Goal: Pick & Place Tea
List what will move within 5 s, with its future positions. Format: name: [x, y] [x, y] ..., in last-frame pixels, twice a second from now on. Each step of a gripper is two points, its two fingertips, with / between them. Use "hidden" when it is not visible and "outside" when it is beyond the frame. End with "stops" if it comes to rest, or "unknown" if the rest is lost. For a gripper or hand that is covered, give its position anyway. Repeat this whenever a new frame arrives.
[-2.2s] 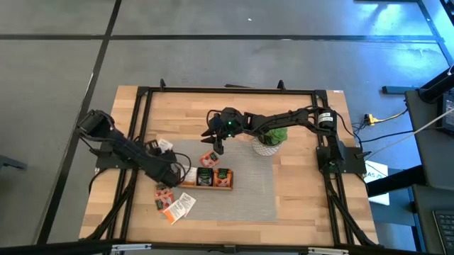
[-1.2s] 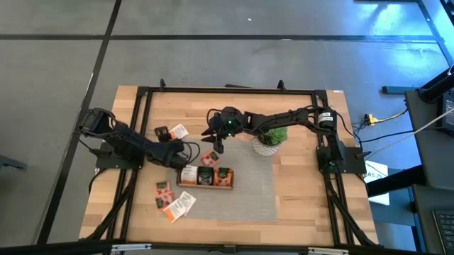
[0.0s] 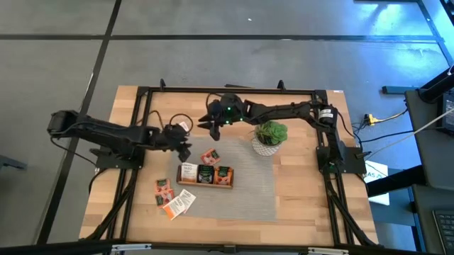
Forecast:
white and orange tea packet: [181, 130] [181, 131] [180, 132] [180, 132] [183, 135] [183, 134] [184, 133] [184, 132] [185, 131] [192, 131] [202, 140]
robot's left gripper: [188, 140]/[191, 145] [177, 129]/[182, 132] [172, 135]/[177, 137] [172, 136]/[177, 139] [178, 138]/[182, 141] [176, 135]/[181, 138] [176, 135]/[181, 138] [176, 135]/[181, 138] [177, 135]/[181, 138] [186, 130]/[189, 134] [190, 134]/[191, 138]
robot's right gripper: [198, 125]/[199, 120] [197, 127]/[198, 123] [189, 128]/[191, 125] [187, 132]/[190, 130] [191, 132]/[194, 131] [186, 134]/[188, 133] [180, 131]/[182, 129] [183, 135]/[185, 133] [185, 133]/[185, 133] [190, 131]/[190, 131] [211, 136]/[211, 135]

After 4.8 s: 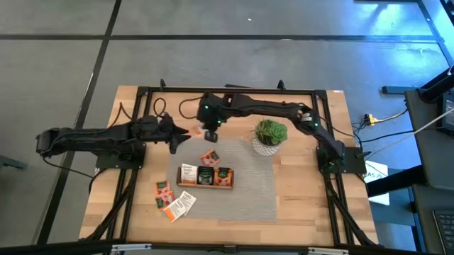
white and orange tea packet: [199, 132] [206, 153] [204, 155] [201, 157] [200, 155] [200, 153] [199, 153] [196, 152] [195, 151] [189, 146] [182, 142]
robot's left gripper: [189, 132]/[191, 136] [191, 133]/[192, 137] [194, 143]/[193, 147] [196, 145]/[195, 151] [196, 144]/[195, 151] [196, 146]/[195, 152] [196, 145]/[195, 151] [195, 148]/[195, 148] [195, 148]/[195, 148] [185, 143]/[185, 143] [180, 139]/[180, 139]
robot's right gripper: [203, 129]/[203, 128] [209, 152]/[209, 151] [203, 155]/[202, 154] [202, 155]/[202, 154] [201, 154]/[201, 153] [199, 151]/[199, 151] [198, 151]/[198, 150] [197, 151]/[197, 150] [201, 151]/[201, 146] [204, 145]/[205, 138] [199, 150]/[199, 142]

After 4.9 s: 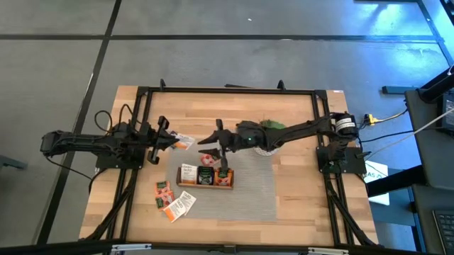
white and orange tea packet: [182, 142] [182, 142] [182, 143] [183, 146] [188, 165] [188, 168] [188, 170] stops
robot's right gripper: [198, 150]/[198, 143] [193, 145]/[194, 138] [189, 140]/[189, 137] [189, 144]/[189, 144] [191, 164]/[191, 163] [190, 173]/[190, 173] stops

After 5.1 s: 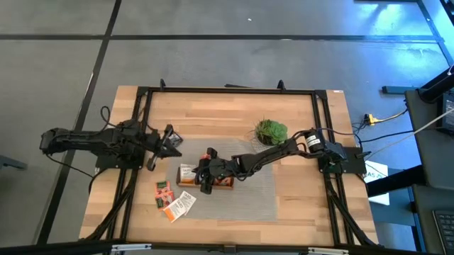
robot's left gripper: [182, 154]/[182, 155] [186, 165]/[186, 165] [187, 184]/[187, 185] [193, 184]/[193, 184] [192, 181]/[192, 182] [192, 174]/[192, 175] [179, 148]/[179, 148] [170, 141]/[171, 141] [170, 142]/[170, 142] [174, 142]/[174, 142] [175, 141]/[176, 141]
robot's right gripper: [192, 171]/[192, 171] [192, 172]/[194, 166] [203, 159]/[206, 151] [203, 159]/[206, 152] [203, 160]/[206, 152] [205, 159]/[207, 151] [202, 146]/[203, 139] [196, 135]/[197, 129] [195, 133]/[198, 127] [195, 133]/[198, 128] [194, 127]/[197, 122]

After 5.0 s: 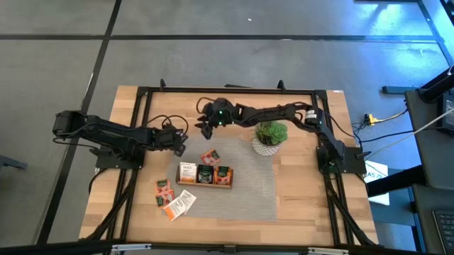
dark purple tea packet: hidden hidden hidden hidden hidden hidden hidden [187, 125] [198, 137] [200, 152] [204, 161]
robot's left gripper: [175, 141]/[176, 141] [176, 140]/[176, 140] [180, 138]/[181, 138] [177, 142]/[177, 142] [181, 140]/[182, 140] [181, 140]/[181, 140] [182, 142]/[182, 142] [181, 138]/[182, 138] [182, 137]/[182, 137] [183, 140]/[183, 140] [188, 140]/[188, 140]
robot's right gripper: [194, 127]/[197, 122] [190, 126]/[193, 121] [187, 134]/[190, 130] [188, 136]/[191, 132] [188, 137]/[191, 133] [188, 134]/[189, 134] [187, 132]/[187, 132] [189, 123]/[189, 123] [205, 135]/[205, 135] [210, 150]/[210, 150] [210, 165]/[211, 165]

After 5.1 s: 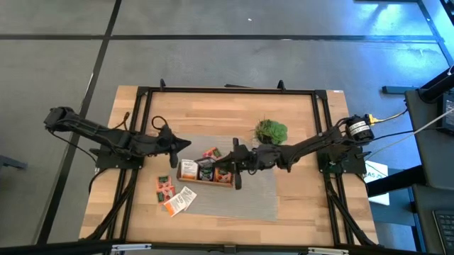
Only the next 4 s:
dark purple tea packet: [205, 162] [209, 155] [210, 154] [208, 155] [202, 158] [203, 157] [202, 153] [198, 147] [192, 147]
robot's left gripper: [191, 142]/[191, 143] [197, 155]/[197, 155] [197, 153]/[197, 158] [199, 153]/[199, 160] [199, 153]/[199, 160] [199, 155]/[199, 157] [199, 154]/[199, 154] [187, 146]/[187, 147] [182, 146]/[182, 146]
robot's right gripper: [212, 164]/[212, 164] [216, 158]/[216, 157] [217, 156]/[217, 155] [214, 157]/[214, 157] [209, 159]/[209, 159] [209, 159]/[209, 159] [213, 161]/[214, 156] [215, 158]/[217, 149] [198, 158]/[199, 149]

